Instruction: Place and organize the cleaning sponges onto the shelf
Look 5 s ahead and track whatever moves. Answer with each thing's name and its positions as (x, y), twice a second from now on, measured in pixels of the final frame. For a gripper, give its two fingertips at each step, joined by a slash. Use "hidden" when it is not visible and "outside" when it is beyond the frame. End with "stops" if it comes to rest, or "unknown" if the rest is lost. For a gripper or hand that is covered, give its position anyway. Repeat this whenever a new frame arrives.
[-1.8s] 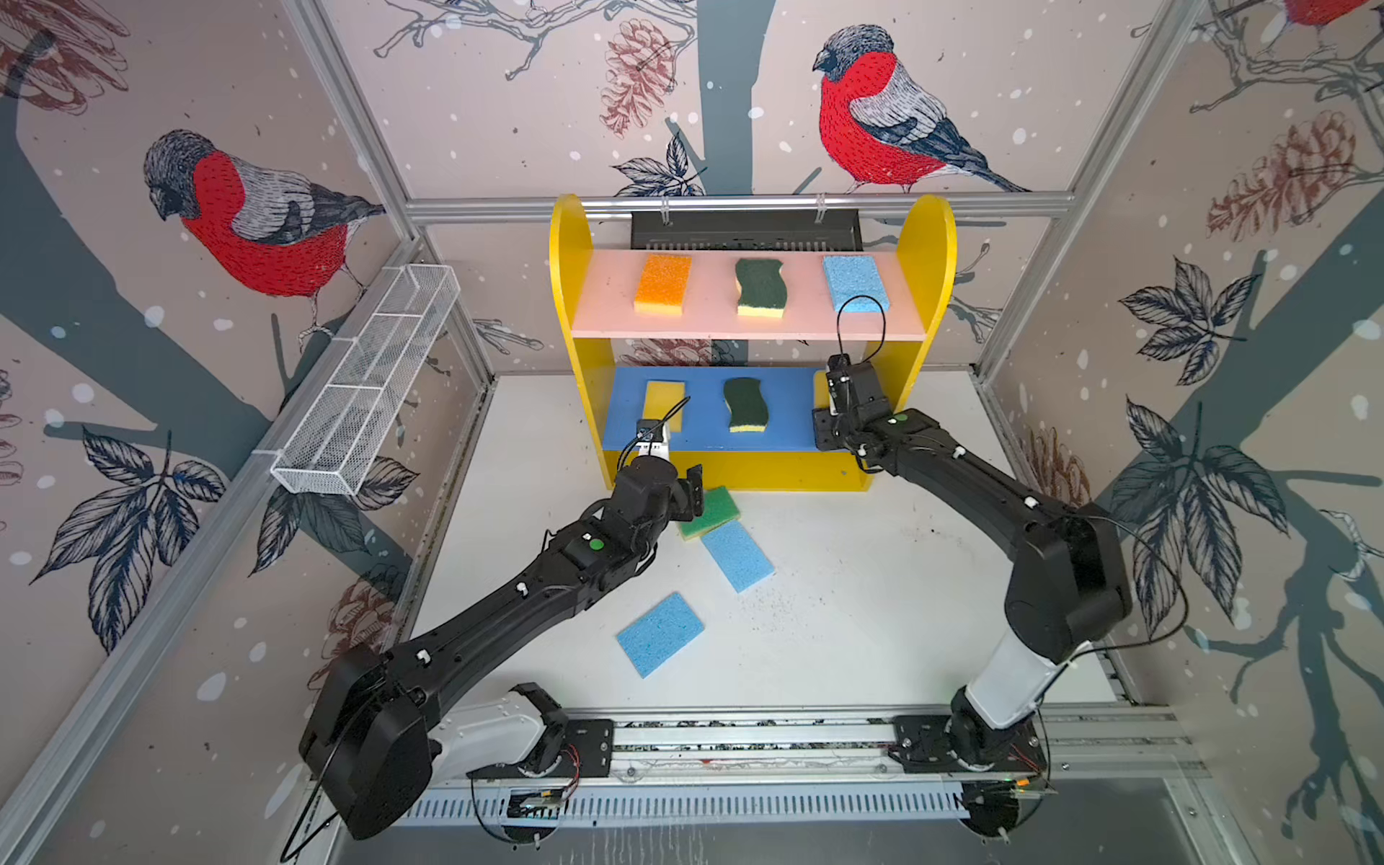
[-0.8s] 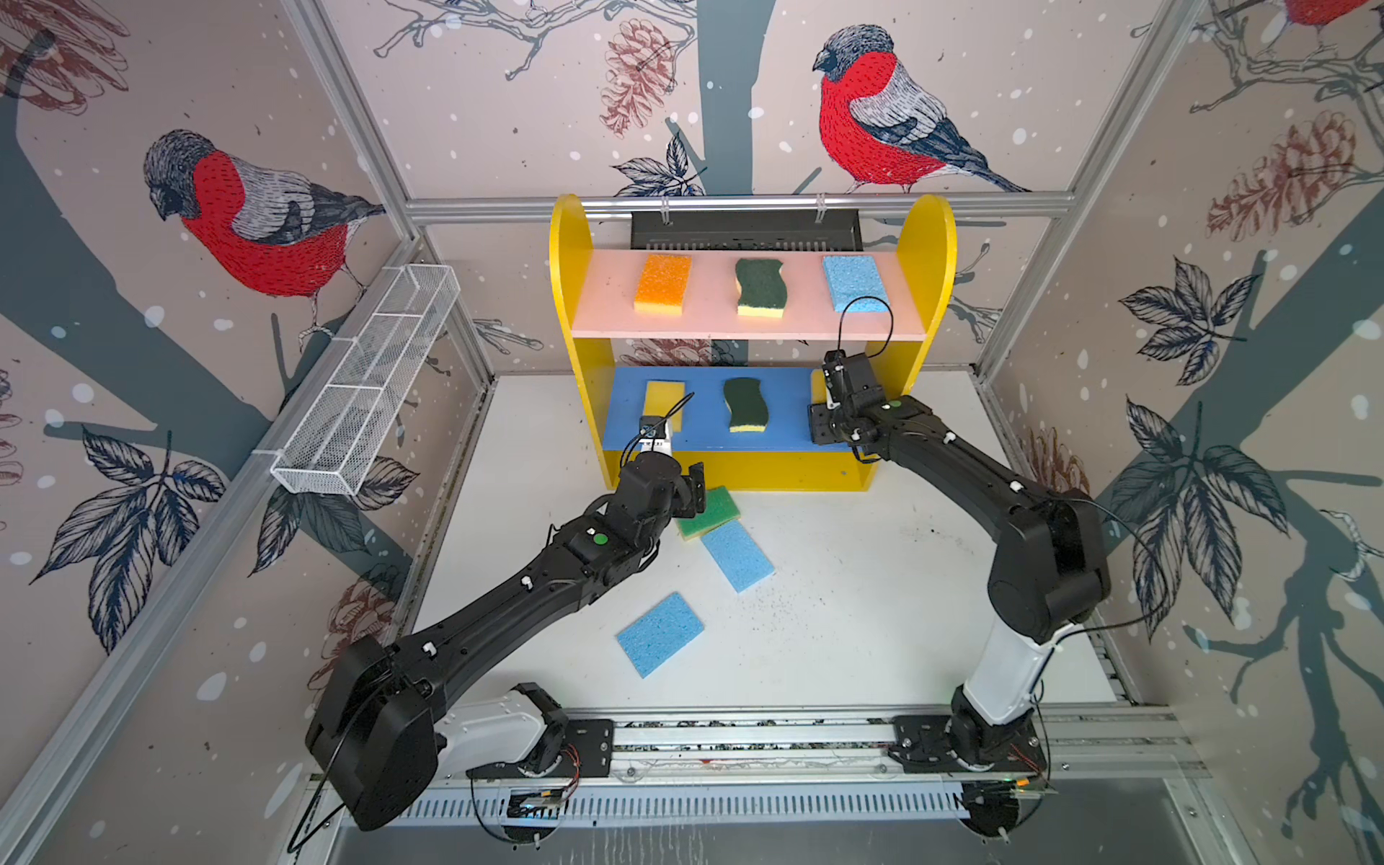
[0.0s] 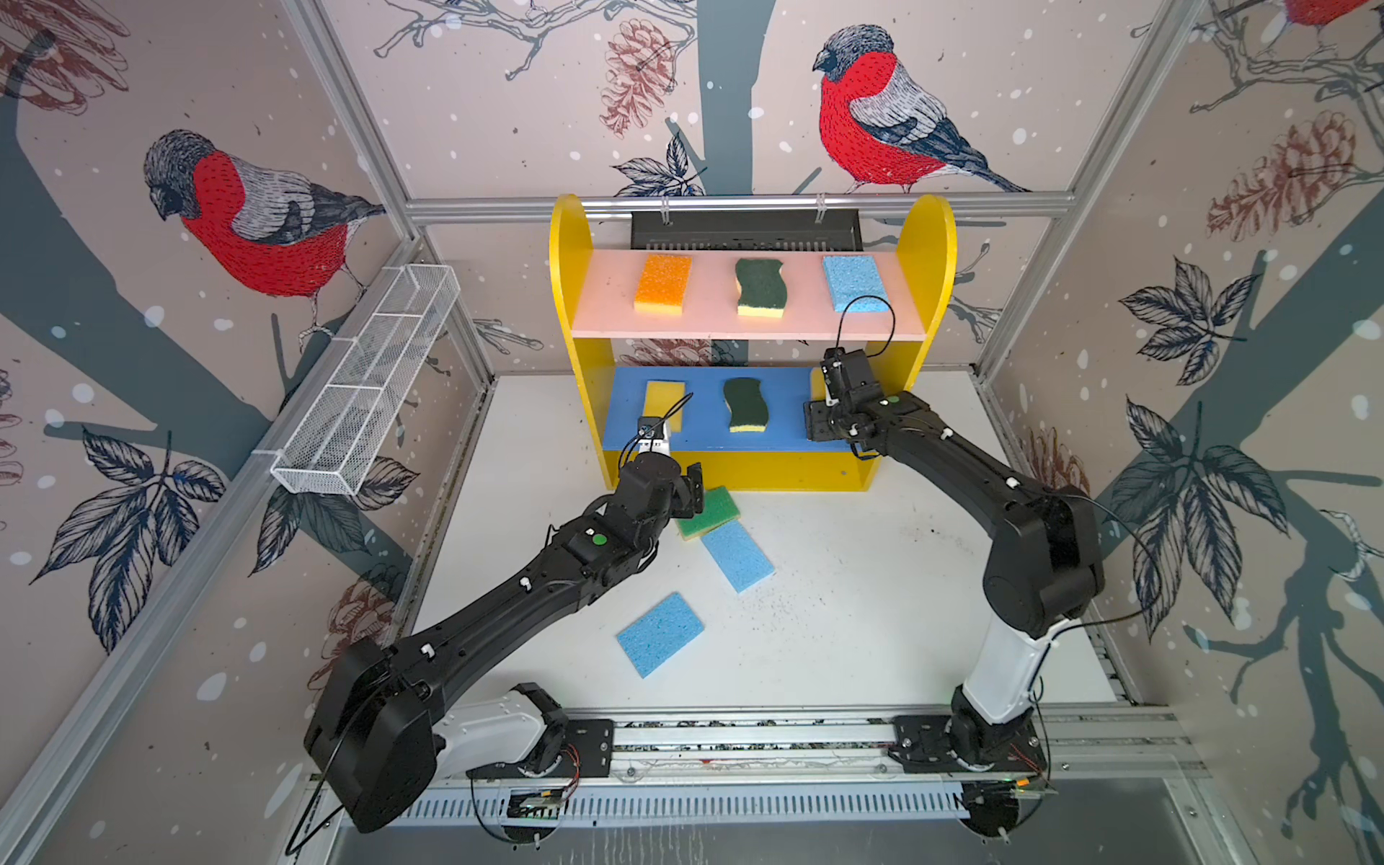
robot's left gripper: (655, 465)/(698, 466) (654, 464)/(697, 465) (652, 463)/(696, 465) (650, 463)/(694, 463) (649, 463)/(693, 463) (650, 464)/(694, 464) (650, 463)/(694, 464) (649, 463)/(693, 463) (643, 466)/(688, 465) (632, 473)/(678, 473) (621, 468)/(670, 468)
robot's right gripper: (810, 419)/(848, 414) (809, 419)/(848, 414) (808, 419)/(849, 415) (809, 419)/(849, 415) (810, 417)/(848, 413) (811, 414)/(848, 411) (808, 413)/(852, 409) (803, 416)/(849, 411) (799, 419)/(848, 412) (808, 430)/(859, 424) (818, 447)/(870, 442)

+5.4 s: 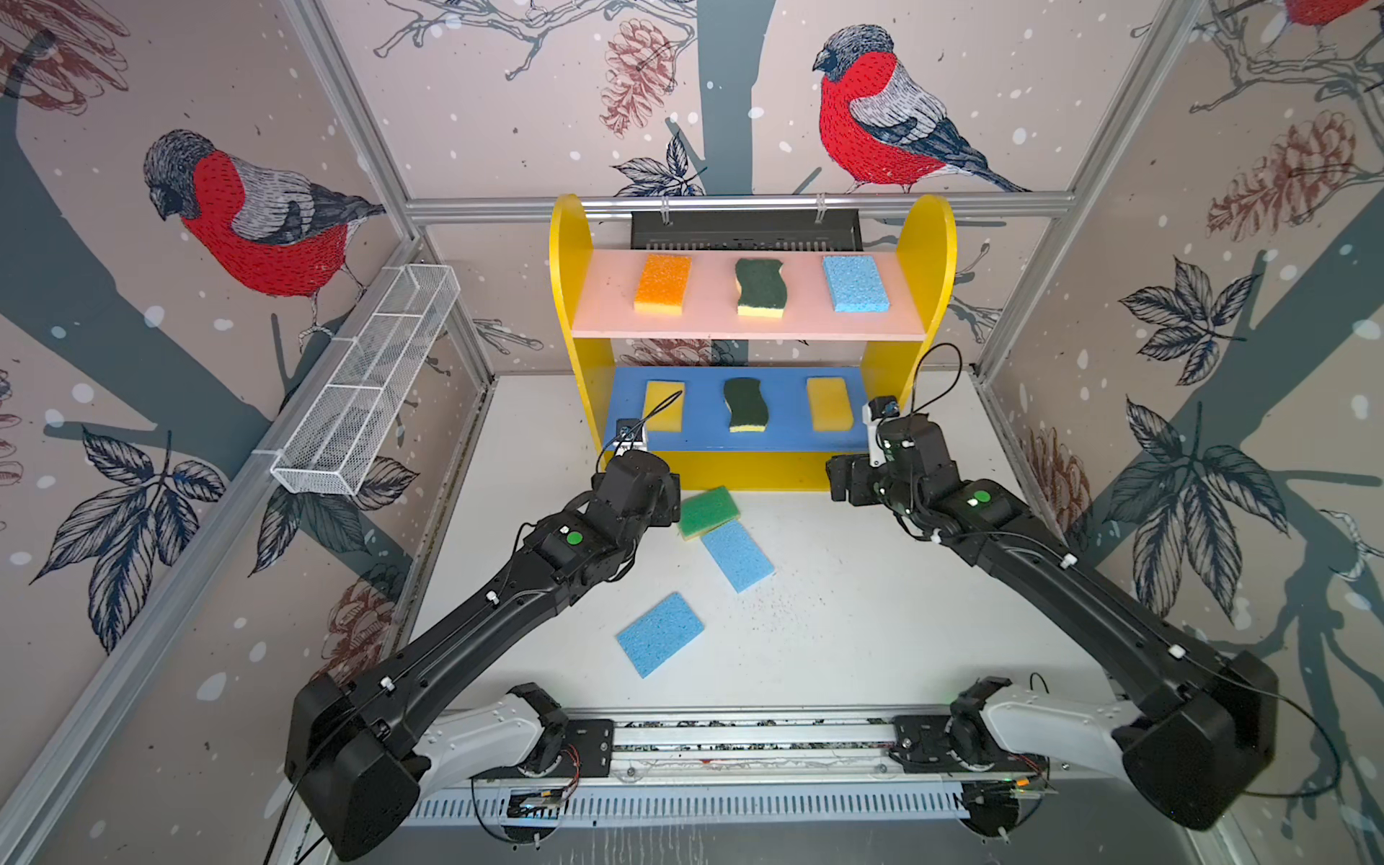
flat blue sponge: (737, 556) (737, 556) (737, 556) (740, 555) (744, 553) (749, 552) (774, 550) (810, 548) stops
robot's left gripper: (625, 477)/(671, 477) (633, 501)/(677, 503) (635, 520)/(677, 520) (625, 540)/(661, 536) (616, 550)/(651, 544) (614, 550)/(647, 545) (617, 547)/(649, 541) (623, 546)/(654, 541) (622, 562)/(652, 558) (641, 537)/(669, 534) (659, 519)/(686, 517)
robot's right gripper: (828, 466)/(880, 461) (823, 488)/(873, 485) (804, 504)/(849, 501) (752, 540)/(777, 533) (724, 552)/(743, 546) (729, 558)/(744, 554) (762, 553)/(777, 552) (799, 550)/(814, 550) (808, 539)/(824, 539) (812, 535)/(830, 536) (818, 536)/(836, 538)

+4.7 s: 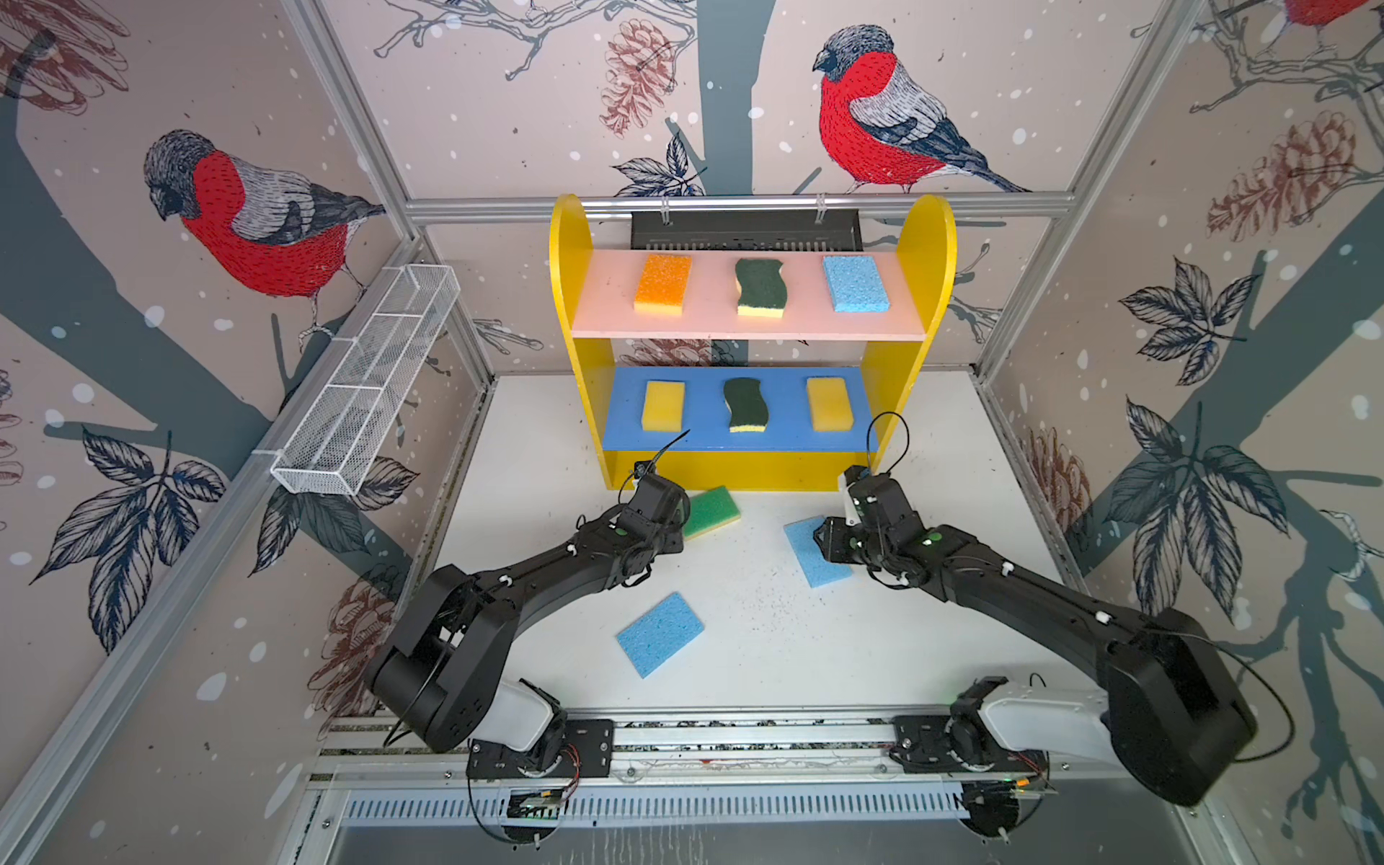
bright green and yellow sponge: (705, 513) (705, 513) (707, 513) (713, 513) (729, 514) (743, 513) stops
robot's left gripper: (648, 526)/(676, 524) (663, 517)/(689, 515) (672, 520)/(696, 519) (685, 527)/(708, 526) (707, 532)/(729, 533) (730, 536)/(755, 541) (716, 530)/(749, 543) (708, 530)/(747, 552) (703, 519)/(741, 543) (707, 511)/(744, 540) (718, 519)/(750, 549)
robot's right gripper: (813, 534)/(831, 536) (821, 537)/(839, 538) (822, 536)/(841, 537) (825, 542)/(844, 544) (828, 545)/(848, 547) (834, 545)/(853, 547) (836, 544)/(856, 546) (838, 546)/(861, 548) stops

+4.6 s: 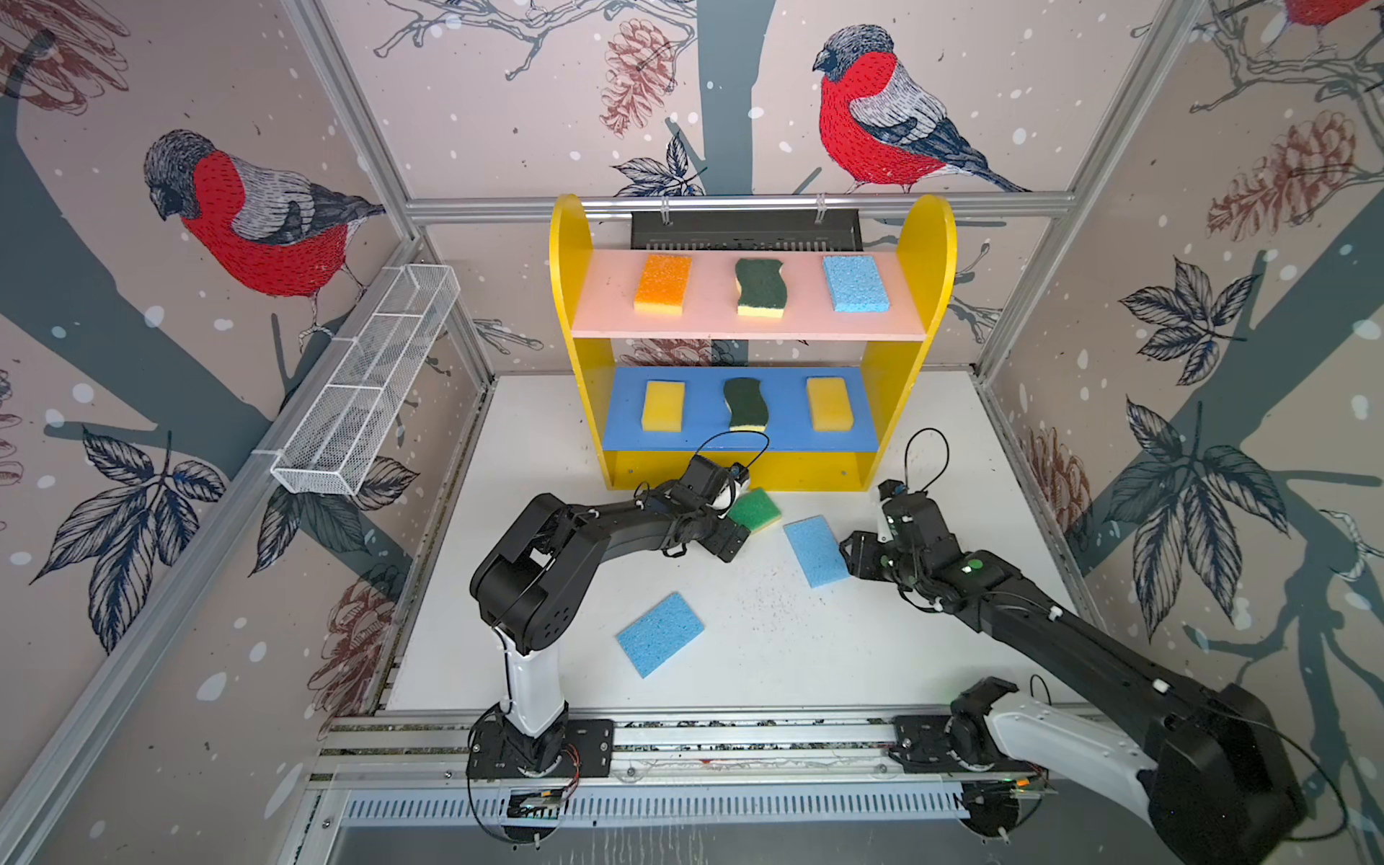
bright green and yellow sponge: (748, 515) (752, 517) (756, 519) (759, 521) (756, 519) (748, 517) (714, 519) (677, 513) (657, 501) (652, 488) (649, 475)
robot's left gripper: (708, 511)/(744, 541) (723, 524)/(754, 554) (725, 528)/(759, 555) (722, 521)/(756, 551) (727, 520)/(758, 547) (717, 524)/(746, 543) (686, 535)/(717, 545) (651, 534)/(684, 538) (633, 520)/(666, 522) (630, 513)/(663, 514) (629, 500)/(662, 500)

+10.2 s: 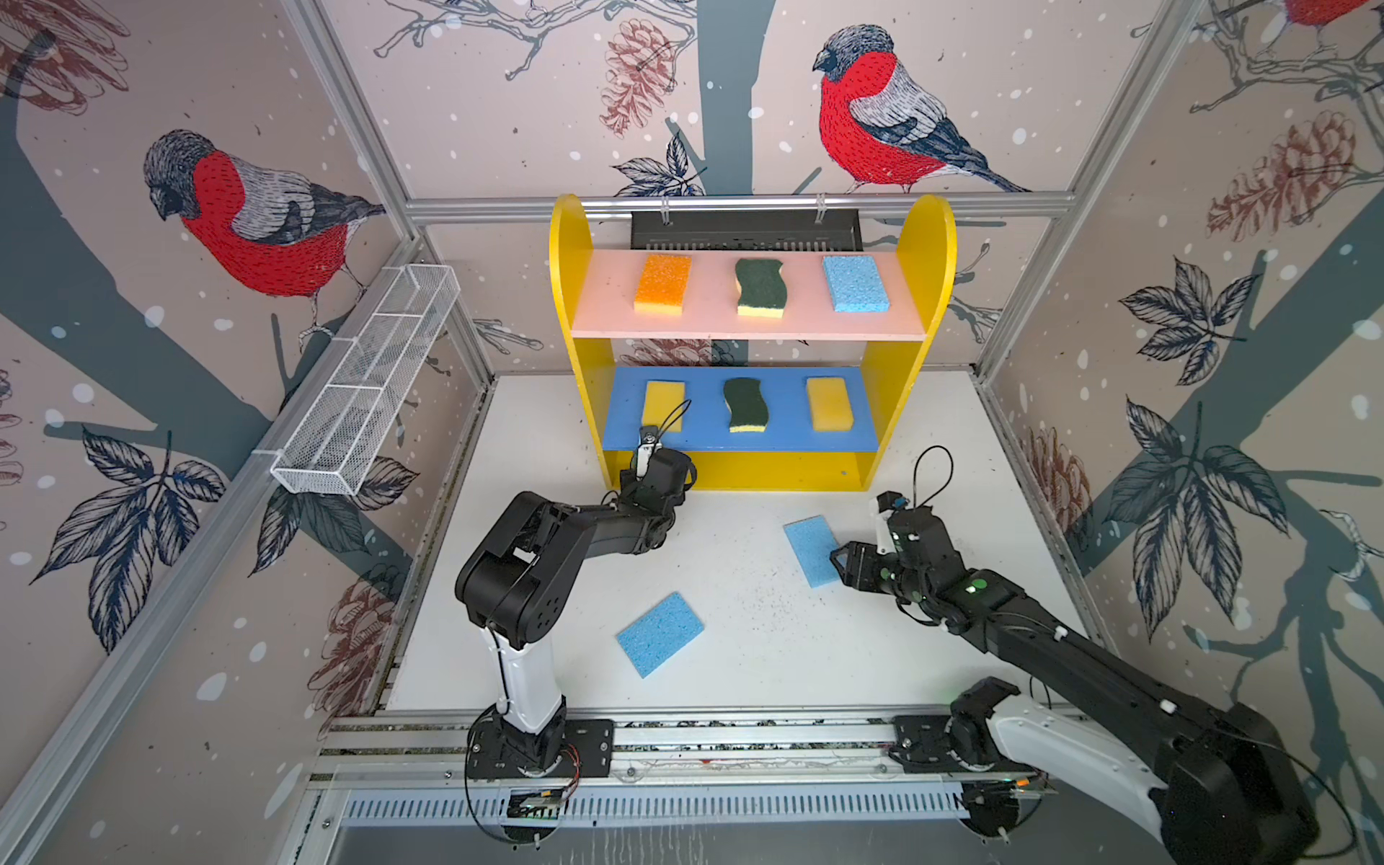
robot's left gripper: (635, 475)/(668, 473) (632, 475)/(668, 471) (630, 477)/(667, 473) (628, 487)/(666, 485) (629, 492)/(668, 489) (611, 495)/(651, 489) (586, 501)/(626, 488) stops
robot's right gripper: (831, 556)/(858, 559) (830, 556)/(858, 560) (830, 558)/(858, 562) (831, 556)/(859, 560) (827, 556)/(855, 559) (759, 548)/(772, 547) (685, 537)/(688, 537) (655, 525)/(656, 525) (650, 513)/(651, 514) (646, 503)/(647, 503) (646, 499)/(646, 500)

